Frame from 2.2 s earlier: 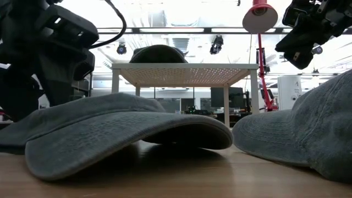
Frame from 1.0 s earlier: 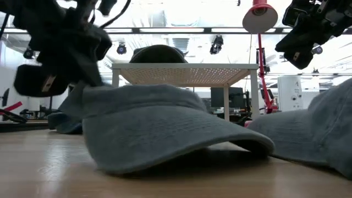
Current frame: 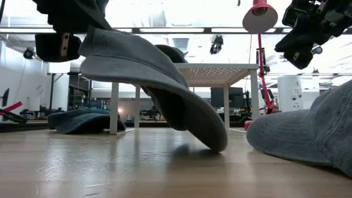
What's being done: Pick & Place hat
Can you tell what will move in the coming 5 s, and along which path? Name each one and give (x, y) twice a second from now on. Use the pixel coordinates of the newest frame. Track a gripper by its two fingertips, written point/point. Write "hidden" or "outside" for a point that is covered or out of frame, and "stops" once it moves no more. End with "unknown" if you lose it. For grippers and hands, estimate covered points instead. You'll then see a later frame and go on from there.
gray visor: (154, 83) (168, 42) (181, 2) (193, 3) (194, 5) (186, 7) (179, 6) (170, 8) (164, 13) (161, 18) (161, 22)
robot's left gripper: (114, 17)/(114, 17) outside outside outside outside outside outside outside outside outside outside
robot's right gripper: (276, 49)/(276, 50) (276, 49)/(276, 50) (276, 49)/(276, 50) (269, 43)/(268, 44) (264, 30)/(263, 31) (257, 32)/(257, 33) (256, 36)/(256, 37) stops

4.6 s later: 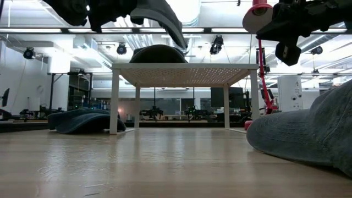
gray visor: (161, 19) (161, 23) (161, 29) (161, 32) (162, 37) (161, 40) (162, 42) (162, 43) stops
robot's left gripper: outside outside outside (145, 9)/(145, 9) (143, 12)/(143, 12) (141, 19)/(141, 18) (142, 25)/(140, 23) (140, 27)/(137, 23) (135, 28)/(132, 24) (130, 15)/(127, 10) (139, 19)/(136, 14)

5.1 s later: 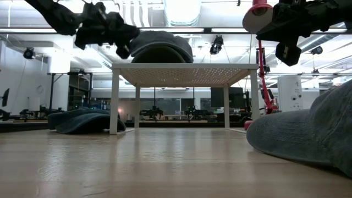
robot's left gripper: (140, 25)/(137, 21) (139, 21)/(137, 17) outside outside outside (86, 20)/(87, 15) (67, 51)/(69, 47) (57, 67)/(61, 63) (56, 74)/(64, 67) (48, 93)/(63, 84) (49, 93)/(64, 84)

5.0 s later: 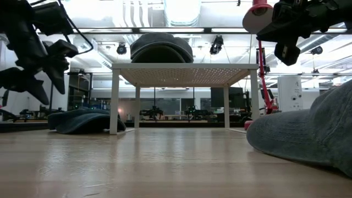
dark blue visor: (86, 121) (86, 121) (86, 121) (86, 122) (90, 122) (94, 122) (95, 113) (92, 90) (92, 66) (99, 40) (114, 19)
robot's left gripper: (49, 93)/(64, 84) (57, 94)/(73, 87) (55, 103)/(72, 97) (53, 120)/(71, 114) (53, 127)/(67, 121) (70, 119)/(71, 119) (81, 102)/(81, 102) (78, 73)/(78, 73) (81, 43)/(81, 43) (82, 17)/(82, 17) outside
robot's right gripper: (257, 37)/(257, 38) (257, 37)/(257, 38) (257, 37)/(257, 38) (257, 37)/(257, 38) (257, 37)/(257, 39) (257, 37)/(257, 38) (257, 37)/(257, 38) (257, 37)/(257, 38) (257, 37)/(257, 38) (257, 36)/(257, 38) (252, 23)/(252, 24)

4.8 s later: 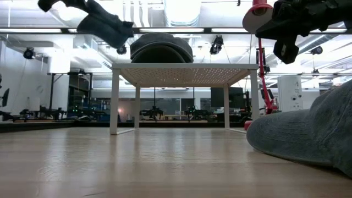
dark blue visor: (106, 25) (128, 10) (136, 2) (135, 2) (135, 2) (132, 1) hidden hidden hidden hidden hidden
robot's left gripper: (90, 3)/(90, 3) outside outside outside outside outside outside outside outside outside outside
robot's right gripper: (256, 34)/(256, 36) (249, 3)/(249, 5) outside outside outside outside outside outside outside stops

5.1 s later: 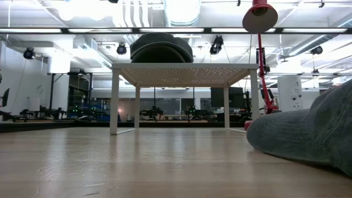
dark blue visor: hidden hidden hidden (158, 6) (178, 6) (204, 8) (219, 12) (224, 19) (224, 23) (227, 30) (230, 27)
robot's right gripper: outside outside outside outside outside outside outside outside (233, 2)/(233, 2) (233, 13)/(233, 13) (243, 13)/(242, 13)

